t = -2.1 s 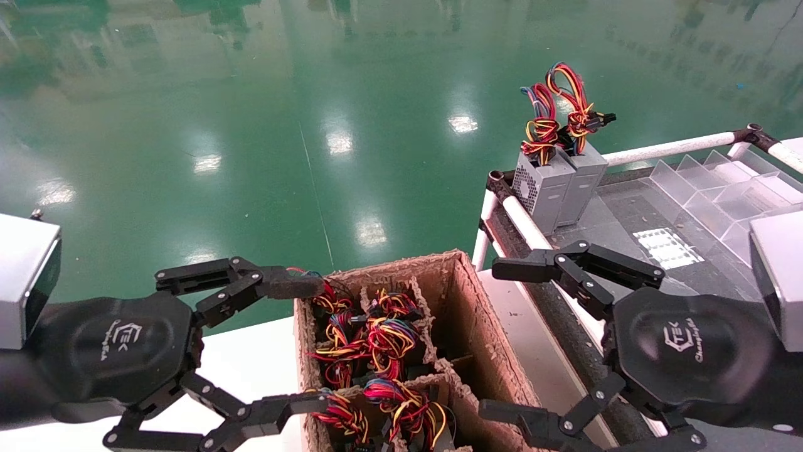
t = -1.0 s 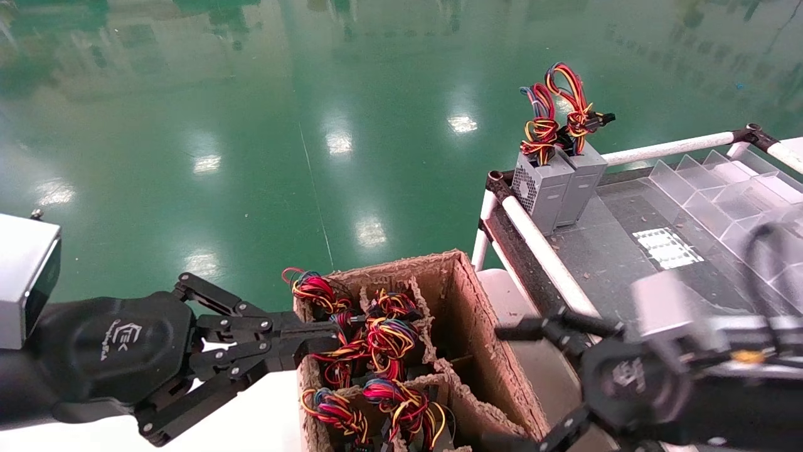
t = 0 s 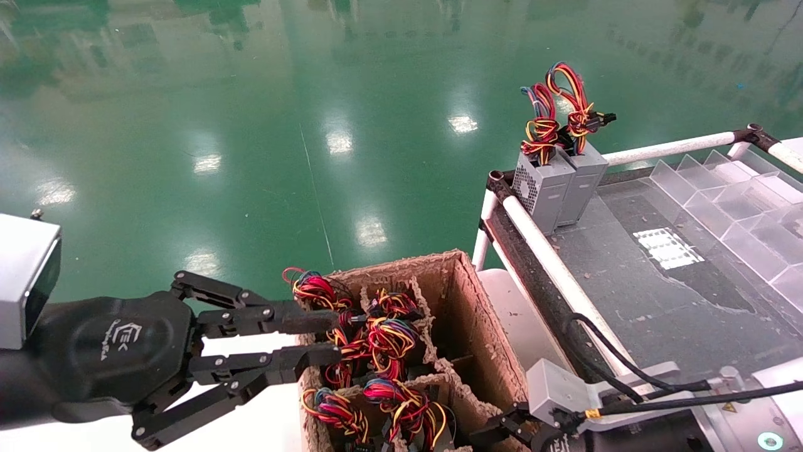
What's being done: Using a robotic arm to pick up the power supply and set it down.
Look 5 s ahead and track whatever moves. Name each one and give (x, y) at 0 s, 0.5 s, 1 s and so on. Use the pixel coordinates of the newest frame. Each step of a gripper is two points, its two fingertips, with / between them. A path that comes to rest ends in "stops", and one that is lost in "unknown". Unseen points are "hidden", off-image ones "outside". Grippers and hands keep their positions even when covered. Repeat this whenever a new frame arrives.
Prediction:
grey power supply with coloured cables: hidden hidden hidden hidden hidden hidden (457, 449) (469, 417) (476, 311) (520, 198) (602, 186)
robot's left gripper: (250, 330)/(252, 316) (244, 350)/(250, 299) (227, 379)/(240, 278) (216, 391)/(234, 271) stops
robot's right gripper: outside outside outside outside outside outside outside/(468, 447) (456, 366)/(456, 358) (462, 231)/(464, 224) (532, 108)/(536, 101) (635, 97)/(639, 92)

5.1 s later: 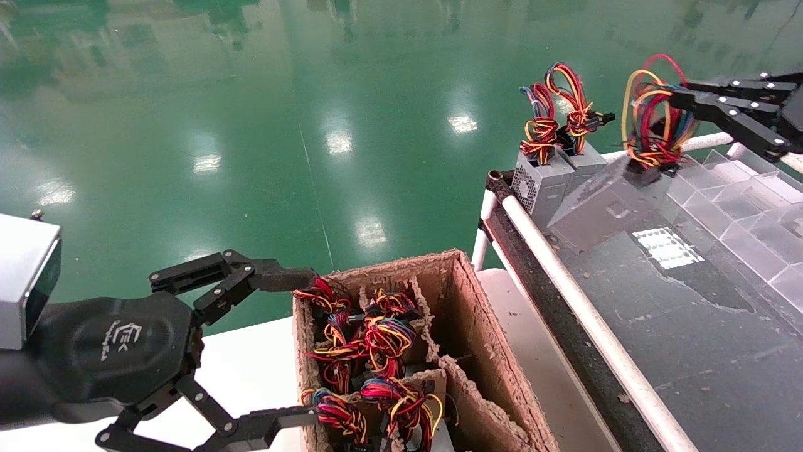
grey power supply with coloured cables: (620, 188) (651, 195) (640, 181) (637, 179) (635, 177) (627, 176) (634, 182) (623, 181) (616, 180) (612, 176) (606, 170)
robot's right gripper: (651, 102)/(655, 97) (677, 112)/(682, 108) (675, 101)/(680, 97) (680, 99)/(685, 96) (652, 108)/(657, 105) (640, 113)/(644, 110) (648, 118)/(653, 114) (635, 111)/(640, 108) (617, 107)/(621, 103) (606, 98)/(611, 94) (582, 99)/(586, 96)

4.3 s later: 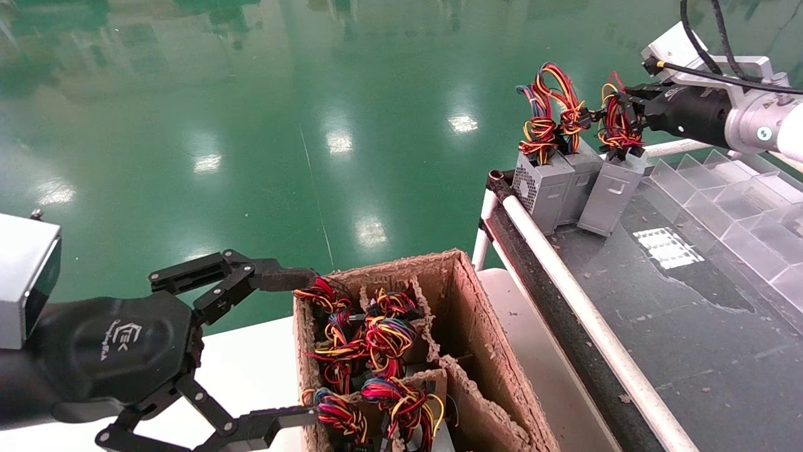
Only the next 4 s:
grey power supply with coloured cables: (615, 178) (609, 172) (602, 167) stops
robot's right gripper: (611, 102)/(616, 99) (591, 95)/(595, 91) (575, 108)/(579, 105) (576, 106)/(581, 102) (579, 86)/(595, 74) (604, 16)/outside (579, 8)/outside (534, 49)/(581, 15) (496, 124)/(534, 79)

